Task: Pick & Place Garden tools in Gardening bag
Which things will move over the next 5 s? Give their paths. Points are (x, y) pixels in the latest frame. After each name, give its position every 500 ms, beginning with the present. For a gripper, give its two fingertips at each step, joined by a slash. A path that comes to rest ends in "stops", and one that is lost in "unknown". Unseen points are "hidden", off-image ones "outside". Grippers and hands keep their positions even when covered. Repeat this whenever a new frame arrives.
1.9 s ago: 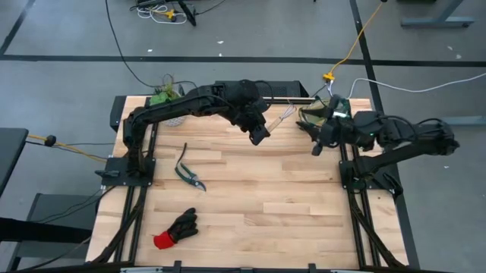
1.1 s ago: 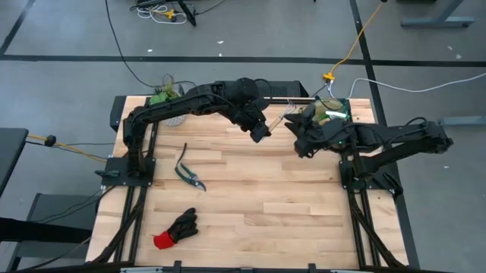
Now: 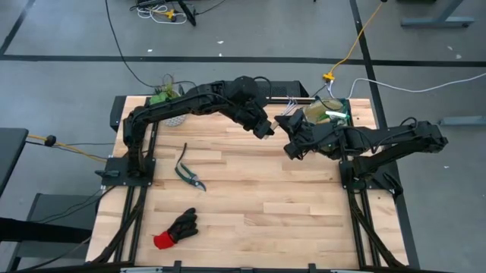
hand rake with wooden handle: (280, 118) (280, 118) (281, 117) (281, 117) (282, 116) (284, 114) (283, 116) (280, 124) (279, 128) (309, 121) (321, 119)
robot's left gripper: (271, 131)/(273, 133) (270, 132)/(273, 134) (271, 132)/(273, 134) (269, 129)/(275, 134) (267, 129)/(273, 134) (257, 115)/(263, 122) (255, 109)/(260, 116) (255, 110)/(260, 117) (255, 110)/(260, 117) (252, 108)/(256, 116) (238, 106)/(241, 112)
robot's right gripper: (277, 121)/(275, 117) (277, 121)/(276, 118) (277, 121)/(276, 118) (277, 121)/(276, 118) (277, 120)/(276, 118) (280, 115)/(280, 113) (277, 118)/(277, 115) (273, 127)/(274, 124) (273, 131)/(273, 127) (292, 123)/(293, 119) (310, 123)/(312, 119)

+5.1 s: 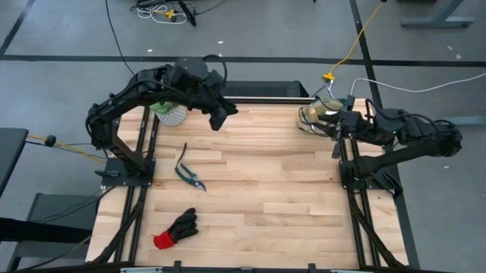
hand rake with wooden handle: (323, 118) (325, 118) (326, 116) (326, 115) (327, 112) (323, 104) (318, 99) (318, 99) (318, 101) (317, 103) (317, 106)
robot's left gripper: (236, 108)/(238, 112) (234, 108)/(234, 108) (247, 129)/(247, 129) (258, 139)/(258, 139) (262, 144)/(262, 144) stops
robot's right gripper: (312, 123)/(313, 119) (317, 124)/(318, 120) (319, 127)/(320, 123) (311, 134)/(313, 131) (317, 113)/(319, 111) (318, 105)/(320, 103) (313, 97)/(316, 95) (314, 95)/(316, 93) (314, 97)/(317, 96) (315, 99)/(317, 98) (313, 103)/(315, 102)

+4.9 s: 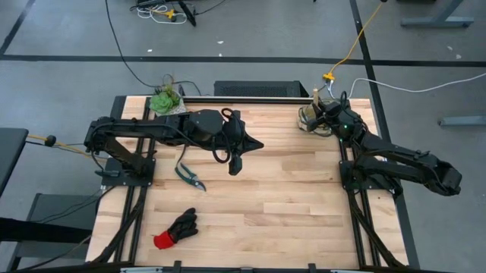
robot's left gripper: (263, 145)/(263, 145) (263, 145)/(263, 145) (252, 137)/(252, 137) (241, 127)/(241, 127) (242, 129)/(242, 129) (242, 129)/(242, 129) (242, 129)/(242, 129) (242, 128)/(242, 128) (242, 128)/(242, 128) (241, 133)/(241, 134) (232, 143)/(232, 151)
robot's right gripper: (313, 104)/(315, 102) (312, 103)/(315, 102) (312, 103)/(315, 102) (312, 104)/(315, 102) (312, 105)/(316, 103) (309, 106)/(318, 102) (305, 104)/(312, 99) (302, 104)/(307, 99) (294, 118)/(297, 111) (289, 140)/(290, 131) (282, 150)/(283, 139)

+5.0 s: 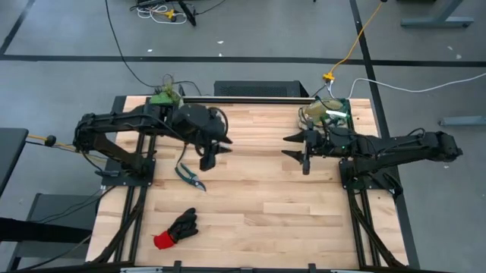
robot's left gripper: (232, 143)/(232, 151) (213, 155)/(212, 169) (207, 166)/(206, 177) (202, 170)/(201, 181) (193, 176)/(190, 186) (180, 177)/(177, 187) (183, 175)/(181, 185) (183, 173)/(179, 182) (182, 173)/(178, 182) (186, 173)/(183, 182) (189, 173)/(187, 181)

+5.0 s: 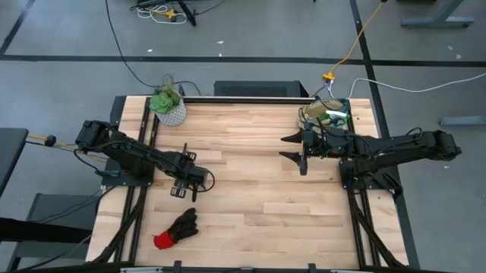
green-handled pruning shears: (189, 175) (189, 175) (189, 175) (189, 175) (189, 175) (190, 175) (191, 175) (191, 174) (197, 172) (222, 165) (243, 148)
robot's left gripper: (189, 173)/(187, 181) (190, 165)/(187, 173) (191, 165)/(187, 172) (191, 167)/(186, 174) (189, 168)/(184, 175) (188, 168)/(184, 175) (187, 170)/(185, 173) (187, 171)/(185, 173) (193, 169)/(192, 171) (215, 161)/(214, 164) (235, 143)/(235, 145)
robot's right gripper: (279, 153)/(281, 140) (279, 153)/(281, 140) (279, 153)/(281, 140) (279, 153)/(281, 140) (279, 151)/(281, 139) (279, 151)/(281, 139) (279, 150)/(282, 138) (279, 150)/(282, 138) (279, 150)/(282, 138) (281, 145)/(284, 132) (286, 136)/(289, 122)

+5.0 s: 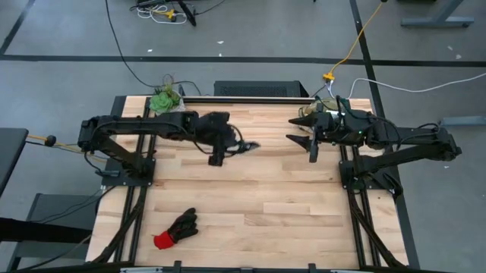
green-handled pruning shears: (243, 148) (251, 114) (258, 111) (265, 108) (272, 101) (274, 104) (275, 106) stops
robot's left gripper: (235, 143)/(235, 145) (246, 116)/(247, 119) (250, 109)/(251, 112) (257, 108)/(258, 110) (271, 105)/(272, 107) (273, 106)/(274, 109) (276, 104)/(277, 107) stops
robot's right gripper: (286, 136)/(289, 122) (287, 135)/(289, 121) (296, 124)/(298, 110) (298, 109)/(303, 94) (296, 116)/(301, 97) (295, 120)/(299, 102) (288, 128)/(290, 113) (287, 127)/(289, 111) (275, 133)/(277, 116) stops

